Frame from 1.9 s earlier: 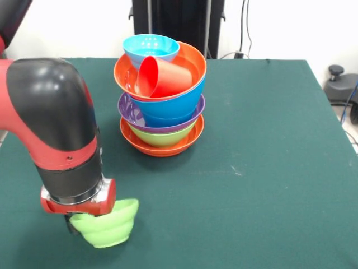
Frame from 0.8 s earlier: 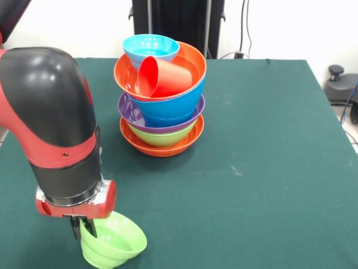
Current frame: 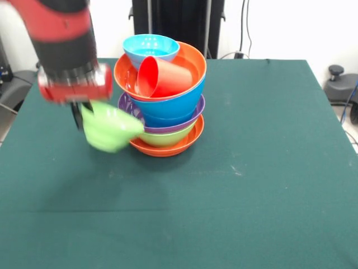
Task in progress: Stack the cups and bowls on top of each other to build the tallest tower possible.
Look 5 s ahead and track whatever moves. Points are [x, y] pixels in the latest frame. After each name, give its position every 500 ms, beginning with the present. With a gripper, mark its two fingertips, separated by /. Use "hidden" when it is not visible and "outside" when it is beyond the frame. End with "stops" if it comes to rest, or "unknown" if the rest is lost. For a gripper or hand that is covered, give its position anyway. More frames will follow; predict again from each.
small green bowl: [111, 126] [78, 50] [75, 12] [88, 0] hidden hidden hidden hidden [124, 0] [130, 25] [121, 39]
light blue bowl: [151, 52] [161, 50] stops
robot gripper: [80, 130]/[96, 127] [50, 51]/[64, 48] [47, 16]/[59, 13] outside outside outside outside outside outside [95, 31]/[109, 30] [87, 46]/[102, 46]

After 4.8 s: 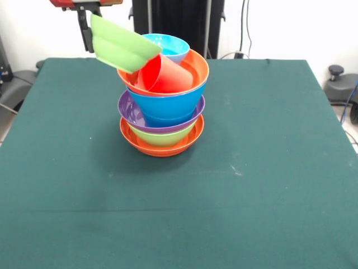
small green bowl: [124, 45] [113, 26] [112, 0] [122, 0] [130, 0] [139, 12] [146, 23] [149, 32] [149, 40] [150, 45] [151, 38]
red cup: [163, 75] [163, 75] [163, 75] [163, 75] [163, 75] [163, 75] [163, 75] [162, 69] [164, 67] stops
robot gripper: [90, 52]/[105, 52] [79, 33]/[94, 33] outside outside [101, 1]/[113, 1] [110, 15]/[122, 15] [117, 27]/[129, 29] [123, 37]/[134, 39] [120, 42]/[139, 44] [115, 41]/[142, 44] [111, 31]/[138, 34]

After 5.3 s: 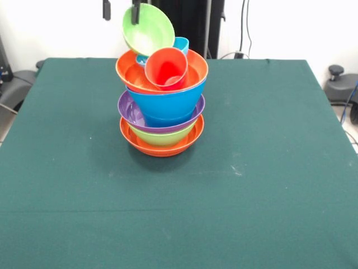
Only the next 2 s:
small green bowl: [149, 30] [160, 44] stops
robot gripper: [107, 20]/[135, 24] [94, 0]/[123, 1] [75, 0]/[104, 3] [65, 0]/[94, 2] [58, 0]/[87, 2]

